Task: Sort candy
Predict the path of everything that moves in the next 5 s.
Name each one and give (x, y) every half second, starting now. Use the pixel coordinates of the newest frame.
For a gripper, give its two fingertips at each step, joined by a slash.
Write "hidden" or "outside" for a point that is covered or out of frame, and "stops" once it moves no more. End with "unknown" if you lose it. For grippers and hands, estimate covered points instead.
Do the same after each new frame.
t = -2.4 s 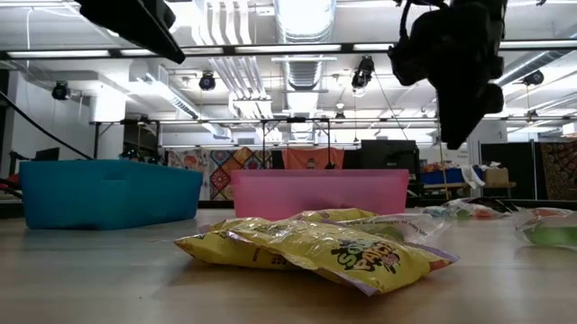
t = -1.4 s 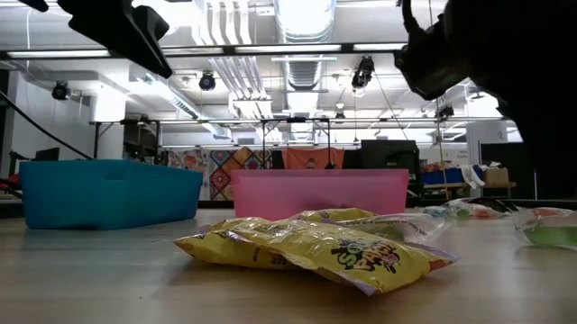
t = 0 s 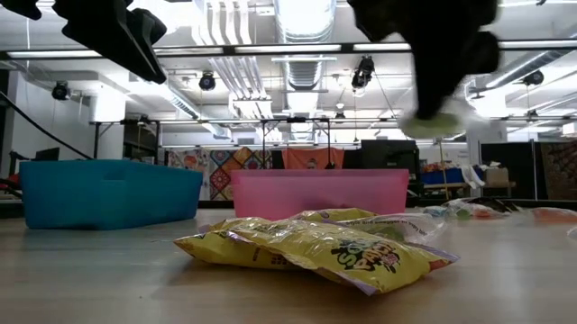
green candy in clear wrapper: (434, 123) (387, 139) (341, 155) hidden hidden hidden hidden hidden hidden hidden hidden
robot's left gripper: (161, 81)/(153, 79) (162, 80)/(155, 77) (163, 79)/(158, 76) (167, 79)/(162, 76) (170, 76)/(166, 73) (201, 63)/(198, 58) (204, 73)/(201, 70) (206, 73)/(204, 70) stops
robot's right gripper: (424, 118)/(424, 119) (325, 110)/(325, 110) (313, 137)/(313, 137) (329, 171)/(329, 171) (332, 164)/(335, 163) (368, 106)/(371, 107) (433, 79)/(436, 84) (530, 77)/(531, 84) outside outside outside

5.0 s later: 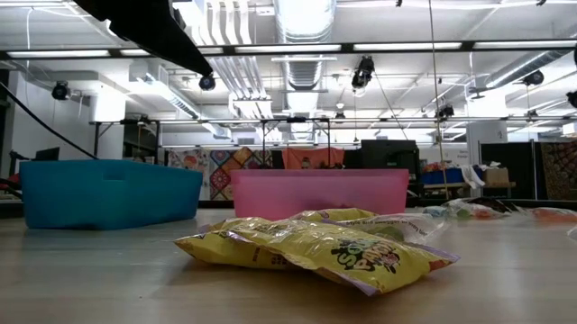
dark red candy packet: hidden hidden hidden (543, 109) (422, 134) (301, 159) hidden hidden hidden hidden hidden
robot's left gripper: (209, 72)/(207, 70) (209, 72)/(207, 70) (209, 72)/(207, 70) (209, 73)/(207, 71) (197, 83)/(194, 83) (178, 87)/(176, 86) (176, 89)/(174, 89) (183, 90)/(182, 88) (188, 99)/(185, 97) (215, 111)/(208, 104) (234, 192)/(211, 196)
robot's right gripper: outside outside outside (537, 110)/(539, 112) (363, 125)/(364, 125) (297, 161)/(297, 161) (297, 174)/(297, 171) (310, 139)/(311, 138) (345, 88)/(344, 92) (404, 81)/(397, 89) (427, 67)/(415, 78)

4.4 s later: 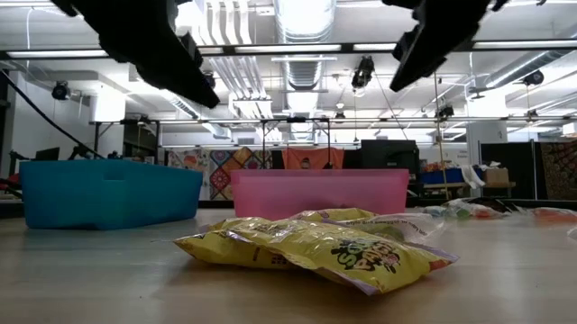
yellow candy bag: (240, 245) (240, 245) (240, 245) (246, 241) (246, 239) (231, 239) (223, 239) (222, 236) (219, 222) (175, 131) (124, 141)
yellow Sour Patch bag: (344, 255) (344, 255) (344, 255) (352, 256) (360, 258) (365, 259) stops
robot's left gripper: (212, 102)/(207, 95) (231, 187)/(208, 189) (233, 218)/(214, 226) (223, 237)/(219, 238) (230, 201)/(230, 201) (212, 150)/(212, 150) (250, 176)/(237, 173) (244, 214)/(228, 217) (231, 213)/(230, 213) (193, 111)/(193, 111) (123, 147)/(123, 147)
robot's right gripper: (399, 80)/(393, 88) (426, 69)/(414, 80) (427, 67)/(415, 78) (423, 69)/(413, 79) (424, 71)/(414, 80) (429, 100)/(419, 107) (429, 104)/(418, 110) (430, 103)/(419, 110) (428, 100)/(418, 107) (422, 98)/(412, 105) (401, 91)/(395, 97)

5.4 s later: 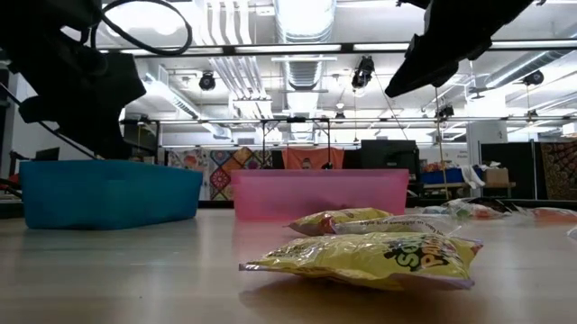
orange candy in clear wrapper: (551, 215) (551, 215) (551, 215) (551, 215) (551, 215) (554, 215) (516, 186) (407, 117) (363, 111) (356, 157) hidden
robot's left gripper: (122, 162)/(124, 162) (139, 141)/(147, 141) (205, 90)/(201, 88) (214, 104)/(212, 104) (214, 115)/(213, 116) (215, 114)/(215, 115) (216, 113)/(215, 114) (214, 116)/(213, 115) (202, 114)/(201, 110) (197, 111)/(196, 106) (198, 111)/(196, 106)
robot's right gripper: (393, 84)/(389, 92) (378, 85)/(379, 93) (473, 160)/(480, 164) (516, 176)/(526, 172) (525, 201)/(537, 198) (531, 223)/(539, 221) (498, 185)/(498, 185) (389, 105)/(389, 105) (352, 103)/(352, 103) (347, 153)/(347, 153) (349, 155)/(356, 154)

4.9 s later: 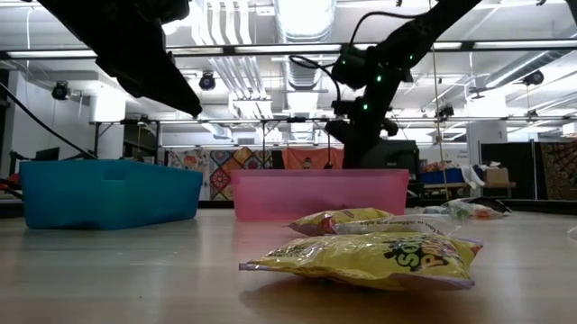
dark red candy packet: hidden hidden hidden hidden hidden hidden hidden (532, 125) (426, 128) (360, 146) (319, 197)
robot's left gripper: (198, 111)/(196, 106) (199, 111)/(198, 106) (200, 110)/(198, 107) (203, 108)/(201, 106) (203, 108)/(201, 106) (202, 109)/(200, 107) (202, 109)/(200, 107) (203, 108)/(201, 106) (205, 106)/(203, 103) (208, 102)/(207, 99) (211, 97)/(210, 93)
robot's right gripper: (347, 161)/(353, 160) (376, 130)/(382, 133) (429, 117)/(435, 123) outside outside outside outside (524, 116)/(528, 118) (380, 115)/(382, 116) (348, 151)/(348, 149) (346, 157)/(346, 152)

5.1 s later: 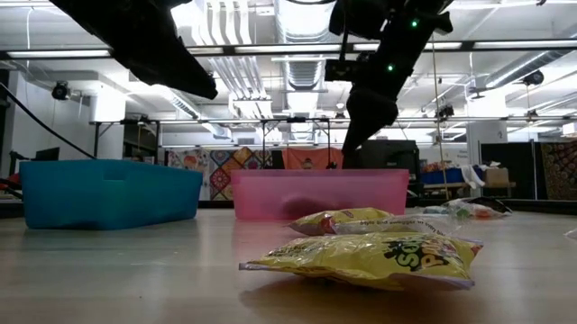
yellow and red candy bag: (341, 221) (341, 221) (341, 221) (342, 220) (347, 216) (351, 212) (336, 202) (243, 170) (149, 139) hidden hidden
robot's left gripper: (213, 94)/(212, 90) (221, 80)/(220, 73) (251, 77)/(246, 70) (295, 131)/(273, 149) (331, 181)/(314, 203) (326, 226)/(317, 244) (315, 232)/(315, 233) (236, 119)/(236, 119) (132, 135)/(132, 135) (132, 160)/(131, 162) (130, 150)/(124, 153)
robot's right gripper: (345, 153)/(346, 148) (344, 104)/(346, 105) (392, 53)/(383, 70) (435, 33)/(419, 57) (435, 35)/(420, 58) (435, 36)/(419, 59) (435, 36)/(419, 59) (434, 36)/(418, 59) (439, 48)/(423, 69) (438, 46)/(422, 68) (433, 48)/(418, 69)

